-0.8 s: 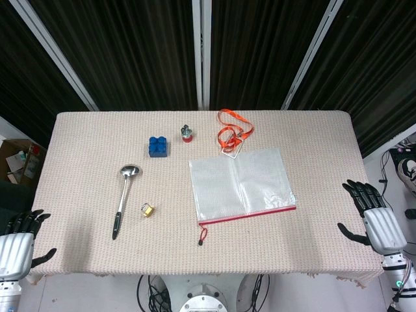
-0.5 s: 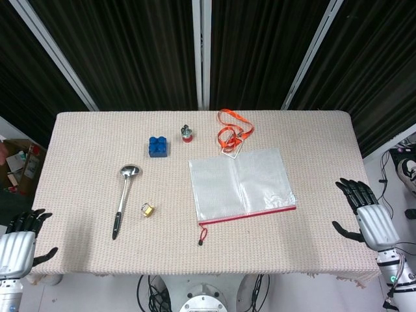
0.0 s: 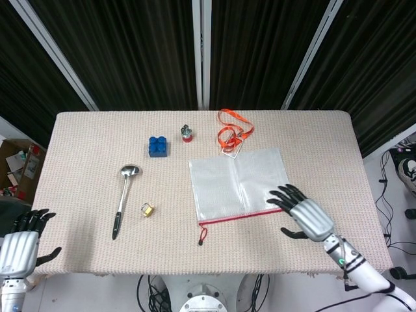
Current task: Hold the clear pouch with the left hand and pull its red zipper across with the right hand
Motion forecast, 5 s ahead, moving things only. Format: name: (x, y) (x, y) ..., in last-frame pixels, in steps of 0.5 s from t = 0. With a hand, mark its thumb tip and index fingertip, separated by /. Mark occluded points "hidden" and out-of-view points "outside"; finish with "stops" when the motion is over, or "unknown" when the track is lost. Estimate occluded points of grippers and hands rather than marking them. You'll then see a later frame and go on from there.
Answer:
clear pouch with red zipper: (241, 185) (241, 185) (241, 185) (241, 185) (241, 185) (238, 186) (229, 187) (223, 189) (221, 190) stops
left robot hand: (61, 248)/(56, 214) (61, 248)/(56, 214) (60, 247)/(55, 213) (60, 246)/(54, 213) (62, 245)/(56, 212) (92, 235)/(89, 202) (134, 222)/(139, 194) (165, 218)/(170, 194) (173, 219)/(179, 196) (173, 220)/(179, 197) (174, 217)/(176, 203)
right robot hand: (281, 229)/(267, 201) (224, 240)/(208, 226) (209, 239)/(196, 231) (203, 237)/(197, 233) (200, 236)/(194, 232) (192, 228)/(186, 223) (181, 219)/(176, 215) (174, 215)/(168, 211) (174, 214)/(168, 210) (174, 214)/(168, 209) (179, 216)/(174, 212)

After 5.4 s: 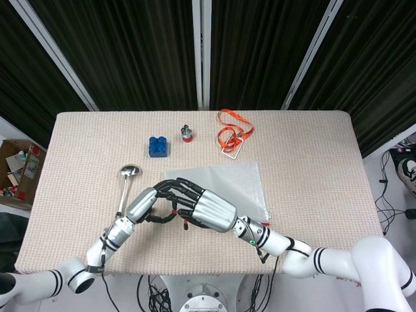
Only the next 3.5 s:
clear pouch with red zipper: (216, 192) (213, 192) (211, 191) (207, 188) (204, 187) (203, 185) (212, 187) (218, 189)
left robot hand: (175, 214)/(174, 209) (174, 214)/(174, 208) (173, 211)/(173, 206) (168, 205)/(166, 200) (157, 198)/(155, 193) (152, 195)/(150, 191) (148, 201)/(151, 184) (103, 204)/(105, 177)
right robot hand: (184, 218)/(179, 214) (194, 219)/(188, 215) (197, 217)/(191, 213) (211, 217)/(206, 213) (246, 219)/(241, 214) (267, 219)/(263, 213) (274, 224)/(264, 210) (301, 219)/(294, 188)

